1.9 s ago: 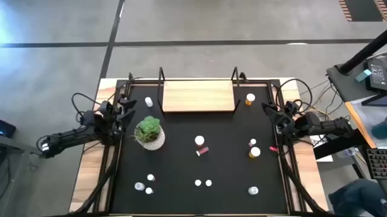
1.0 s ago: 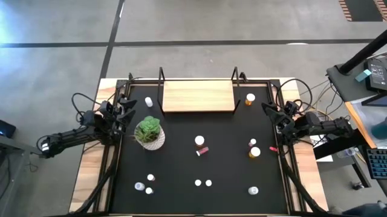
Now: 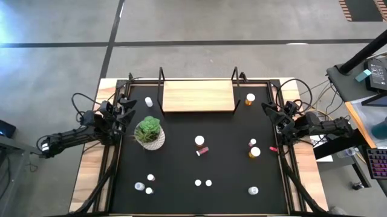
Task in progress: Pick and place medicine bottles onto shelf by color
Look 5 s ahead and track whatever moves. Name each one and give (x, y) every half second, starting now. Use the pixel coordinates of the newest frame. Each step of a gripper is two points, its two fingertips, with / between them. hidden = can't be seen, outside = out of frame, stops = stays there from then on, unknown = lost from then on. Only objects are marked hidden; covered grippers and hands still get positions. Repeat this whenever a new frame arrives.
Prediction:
right gripper: (262, 103)/(262, 105) (262, 103)/(262, 105) (261, 104)/(261, 106) (256, 109)/(255, 111) (252, 110)/(252, 111) (252, 105)/(252, 107) (253, 100)/(252, 102) (256, 93)/(256, 95) (250, 85)/(250, 88) (247, 83)/(247, 86) (245, 88)/(246, 90)

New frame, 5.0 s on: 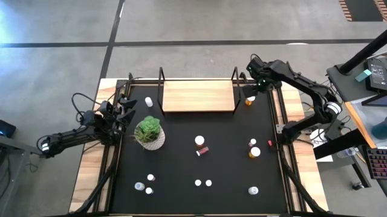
orange pill bottle with white cap: (250, 99) (250, 99) (250, 99) (250, 99) (250, 99) (250, 99) (250, 99) (250, 98) (250, 95) (249, 81) (248, 68)
right gripper: (245, 88)/(246, 90) (246, 88)/(248, 91) (245, 87)/(253, 93) (245, 85)/(260, 95) (246, 86)/(261, 98) (247, 89)/(260, 101) (247, 91)/(258, 101) (247, 93)/(256, 101) (247, 92)/(254, 98) (246, 78)/(253, 84) (245, 64)/(252, 69)

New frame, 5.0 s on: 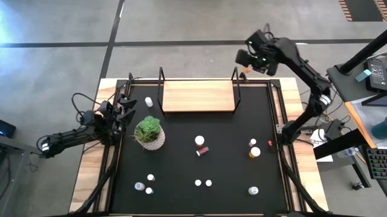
orange pill bottle with white cap: (248, 68) hidden hidden hidden hidden hidden hidden hidden hidden hidden (220, 83)
right gripper: (245, 64)/(252, 69) (232, 69)/(240, 74) (222, 74)/(229, 78) (220, 79)/(228, 82) (218, 82)/(225, 84) (216, 83)/(223, 85) (215, 83)/(223, 85) (215, 83)/(223, 85) (215, 82)/(223, 85) (213, 79)/(224, 83) (219, 68)/(229, 74)

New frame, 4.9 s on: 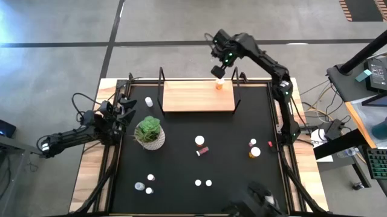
right gripper: (216, 68)/(226, 73) (233, 69)/(242, 76) (240, 85)/(246, 93) (246, 101)/(250, 110) (247, 119)/(250, 129) (246, 132)/(250, 142) (248, 137)/(252, 146) (248, 138)/(253, 146) (249, 140)/(252, 145) (237, 134)/(240, 140) (223, 127)/(225, 133)

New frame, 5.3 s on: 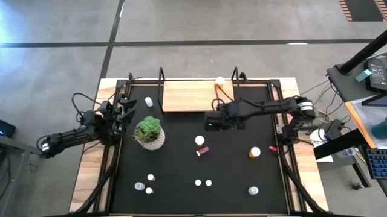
right gripper: (215, 123)/(216, 128) (211, 112)/(213, 117) (207, 101)/(210, 106) (203, 90)/(207, 95) (203, 87)/(208, 91) (204, 84)/(209, 87) (205, 84)/(210, 87) (206, 83)/(211, 86) (206, 83)/(211, 86) (205, 81)/(212, 86) (206, 81)/(214, 87)

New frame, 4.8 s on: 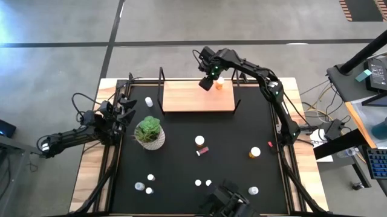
right gripper: (204, 80)/(213, 86) (208, 82)/(217, 88) (213, 84)/(221, 90) (220, 95)/(227, 102) (231, 121)/(236, 129) (241, 144)/(245, 153) (244, 159)/(250, 167) (248, 174)/(256, 181) (249, 187)/(260, 194) stops

